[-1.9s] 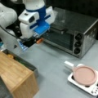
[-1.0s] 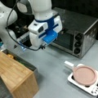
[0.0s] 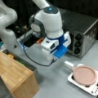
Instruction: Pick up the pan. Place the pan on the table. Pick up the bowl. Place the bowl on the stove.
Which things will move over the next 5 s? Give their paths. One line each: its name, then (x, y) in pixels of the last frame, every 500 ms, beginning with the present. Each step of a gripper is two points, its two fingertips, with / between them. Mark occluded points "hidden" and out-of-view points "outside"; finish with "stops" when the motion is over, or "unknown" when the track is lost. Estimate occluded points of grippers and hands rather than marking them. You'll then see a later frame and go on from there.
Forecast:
pink pan with white handle: (84, 74) (84, 74) (84, 74) (84, 74) (84, 74) (84, 74) (84, 74) (84, 74) (83, 75) (83, 76) (78, 76)
gripper: (55, 61)/(64, 54) (56, 63)/(65, 56) (58, 66)/(68, 59) (62, 68)/(71, 61) (64, 67)/(72, 59) (66, 69)/(73, 62) (66, 70)/(73, 62) (65, 70)/(73, 62) (67, 68)/(70, 64) (67, 68)/(68, 66) (62, 69)/(63, 67)

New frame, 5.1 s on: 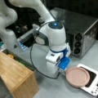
pink pan with white handle: (77, 76) (71, 75) (66, 74) (62, 71) (58, 69) (57, 69) (57, 71) (57, 73) stops
gripper: (60, 69)/(62, 67) (55, 68)/(56, 66) (50, 67)/(52, 65) (46, 65)/(48, 63) (43, 61)/(45, 60) (43, 62)/(45, 60) (44, 64)/(46, 63) (44, 65)/(46, 64) (44, 66)/(47, 63) (41, 67)/(49, 60) (40, 64)/(48, 57)

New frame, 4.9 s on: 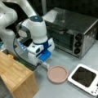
gripper: (40, 64)/(48, 58) (39, 62)/(47, 55) (40, 61)/(49, 54) (44, 60)/(53, 53) (47, 64)/(57, 56) (45, 75)/(55, 65) (44, 89)/(55, 77) (46, 96)/(57, 84) outside/(54, 96) outside outside

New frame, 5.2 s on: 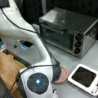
light green bowl with carrot: hidden hidden hidden hidden hidden (59, 96) (61, 95) (66, 90) (75, 86) (83, 81) (87, 79)
gripper: outside outside outside outside outside outside outside outside (69, 95)/(69, 94) (77, 88)/(77, 88) (80, 86)/(80, 86)

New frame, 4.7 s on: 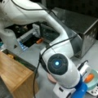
light green bowl with carrot: (86, 79) (88, 79) (88, 78) (87, 80) (87, 79) (88, 79) (89, 78) (91, 76) (91, 76) (91, 76) (90, 75)
gripper: (78, 88)/(79, 87) (80, 86)/(81, 86) (80, 86)/(81, 86) (79, 87)/(79, 87) (79, 86)/(79, 86) (79, 86)/(79, 86) (79, 85)/(79, 84) (81, 82)/(82, 81) (81, 82)/(81, 81) (82, 81)/(82, 81) (77, 84)/(85, 77)

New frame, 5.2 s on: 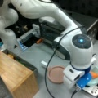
gripper: (76, 84)/(85, 75) (69, 81)/(80, 72) (65, 73)/(76, 66) (61, 65)/(72, 58) (51, 60)/(62, 53) (41, 56)/(50, 50) (37, 58)/(45, 52) (39, 65)/(47, 59) (41, 68)/(49, 62) (44, 71)/(52, 64) (44, 71)/(52, 64)

